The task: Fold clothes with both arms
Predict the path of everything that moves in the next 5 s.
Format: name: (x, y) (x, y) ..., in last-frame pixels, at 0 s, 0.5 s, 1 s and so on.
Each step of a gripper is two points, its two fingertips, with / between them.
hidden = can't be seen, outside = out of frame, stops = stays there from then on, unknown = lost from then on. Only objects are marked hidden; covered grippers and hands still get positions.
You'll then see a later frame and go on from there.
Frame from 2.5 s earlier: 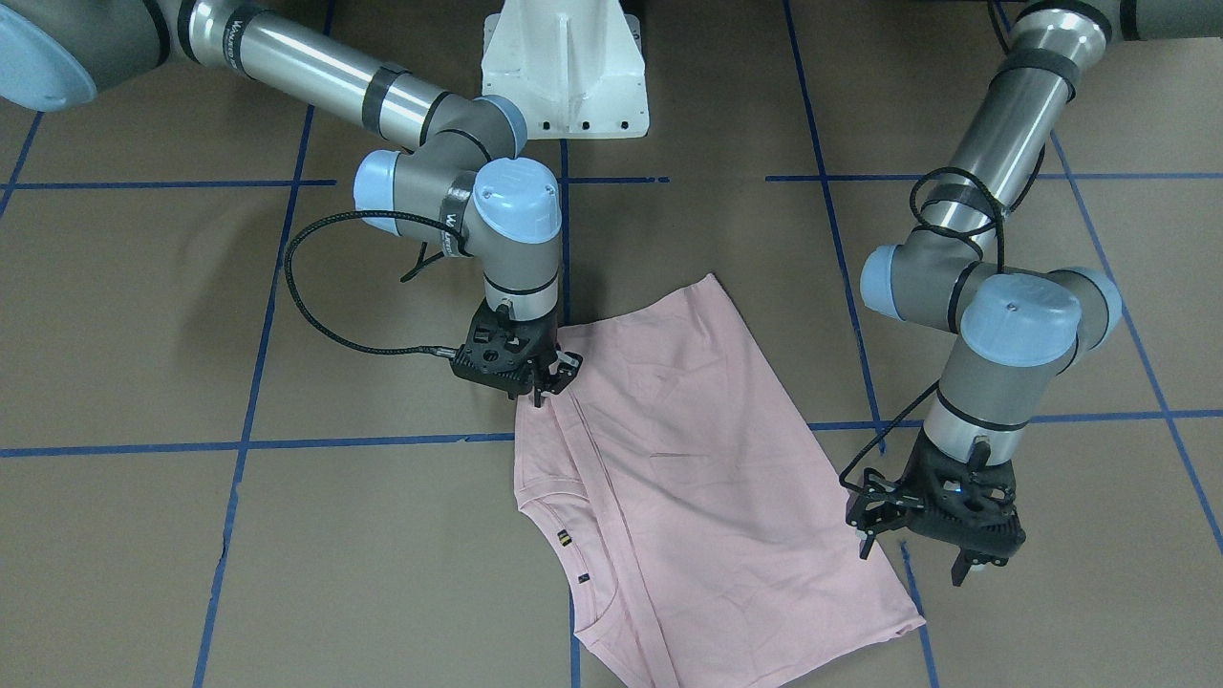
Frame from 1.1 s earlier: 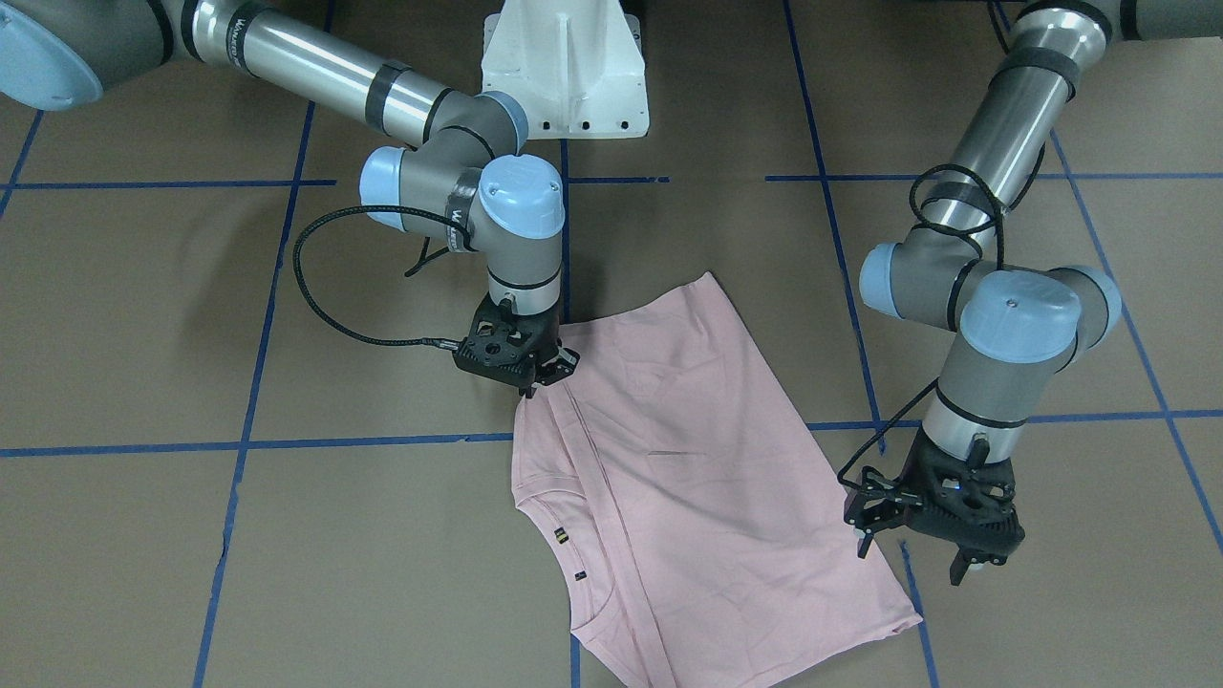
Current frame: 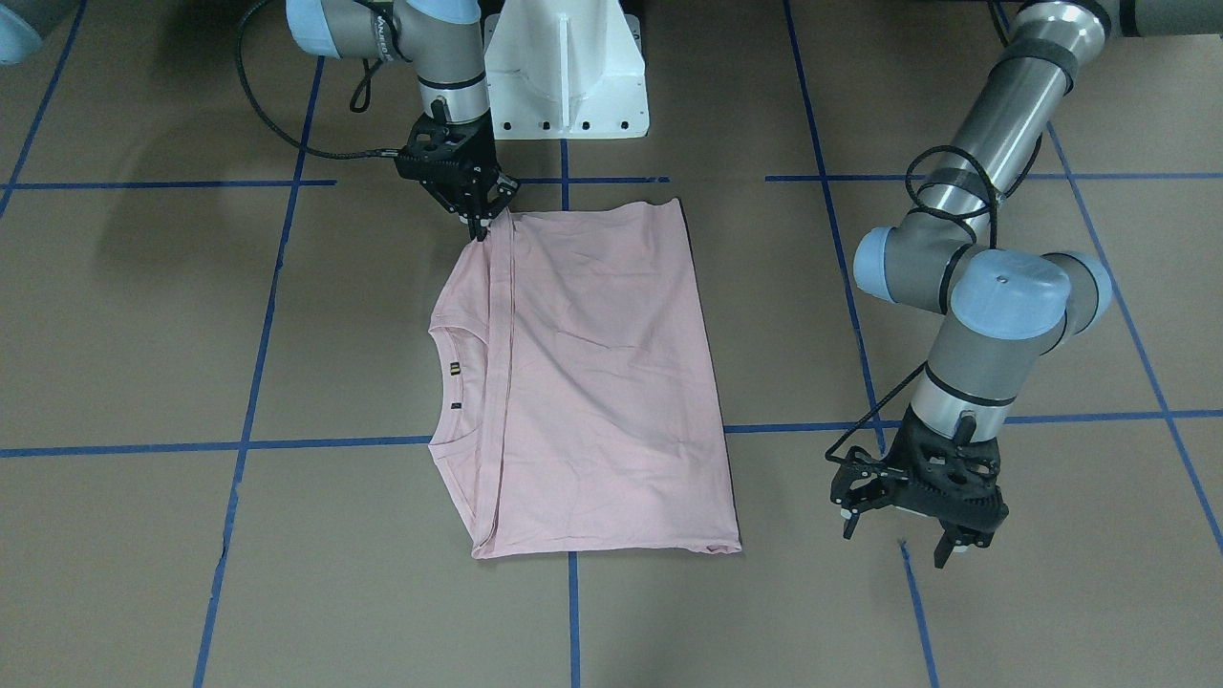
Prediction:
robot's left gripper: (933, 563)/(849, 535) (900, 497)/(821, 470) (775, 300)/(708, 278) (700, 212)/(647, 203) (684, 212)/(652, 209) (684, 212)/(654, 210) (677, 210)/(656, 208) (667, 209)/(666, 209) stops
robot's right gripper: (481, 237)/(479, 237) (480, 216)/(437, 213) (486, 203)/(424, 199) (487, 202)/(425, 198) (488, 201)/(426, 198) (487, 202)/(426, 198) (487, 202)/(425, 198) (492, 200)/(431, 196) (510, 213)/(455, 204) (515, 228)/(467, 219) (515, 234)/(473, 226)

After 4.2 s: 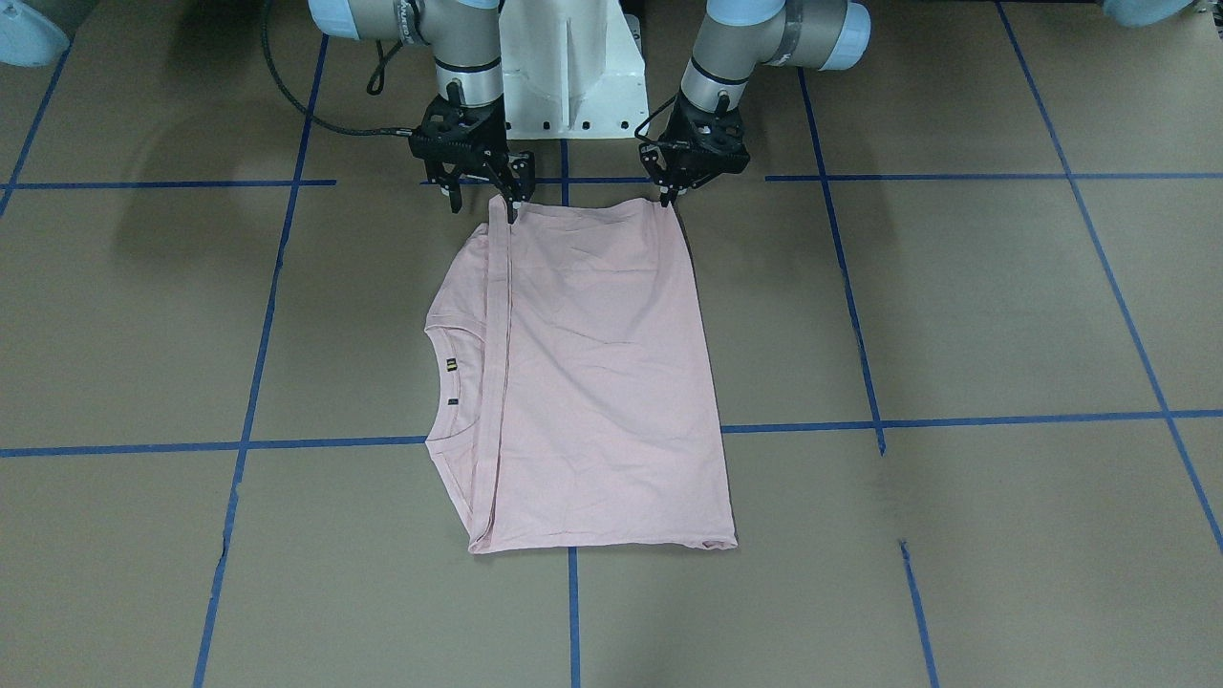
pink T-shirt: (581, 380) (581, 380) (581, 380) (581, 380) (581, 380) (580, 376) (574, 330) (568, 284) (566, 266) (572, 298) (575, 315)
robot's left gripper: (664, 206)/(664, 206) (663, 205)/(662, 205) (661, 205)/(661, 205) (661, 205)/(660, 205) (661, 205)/(660, 205) (658, 201)/(658, 201) (657, 133)/(656, 133) (657, 60)/(656, 60) (655, 144)/(654, 143) (673, 230)/(671, 230) (749, 370)/(723, 366)
robot's right gripper: (512, 221)/(461, 212) (515, 231)/(470, 222) (515, 235)/(476, 228) (511, 239)/(477, 232) (495, 238)/(492, 238) (493, 239)/(491, 239) (488, 186)/(487, 186) (457, 115)/(455, 115) (481, 190)/(479, 190) (490, 278)/(488, 277) (515, 420)/(486, 414)

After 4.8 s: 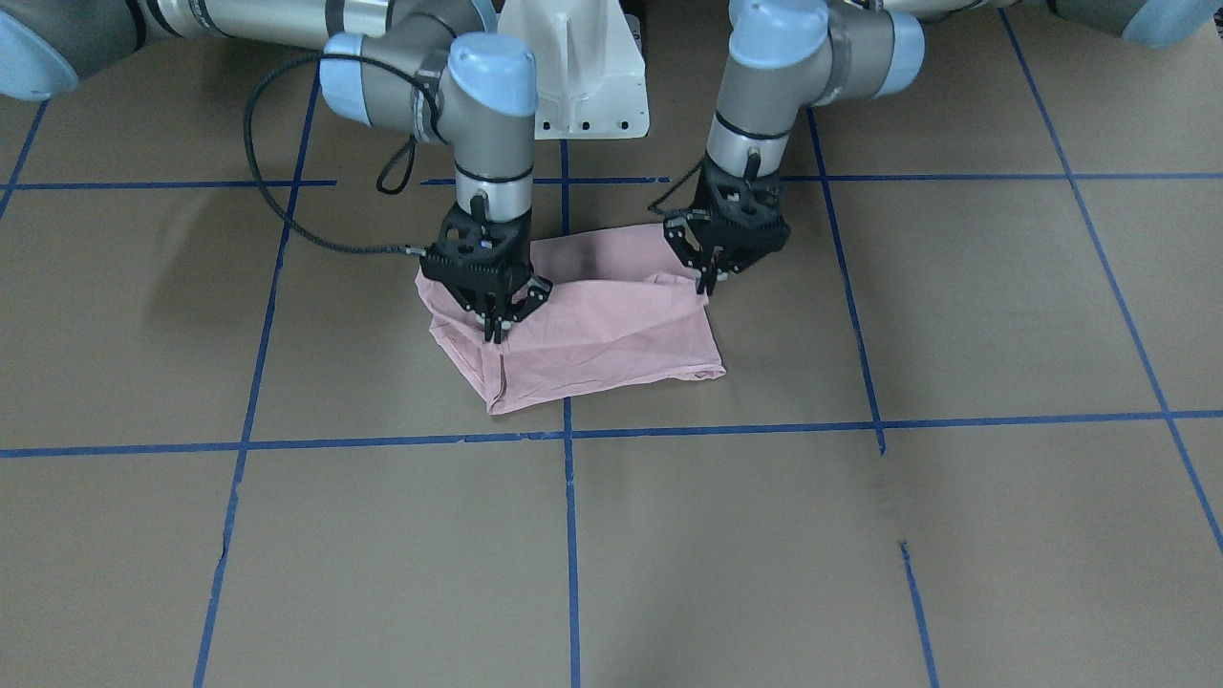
robot's left gripper: (704, 294)/(701, 294) (783, 402)/(725, 389) (801, 397)/(729, 374) (890, 383)/(814, 353) (1136, 374)/(1045, 337) outside/(1185, 299) outside outside outside stops
robot's right gripper: (500, 341)/(494, 340) (516, 464)/(465, 453) (487, 468)/(411, 456) (347, 415)/(261, 414) (84, 360)/outside outside outside outside stops

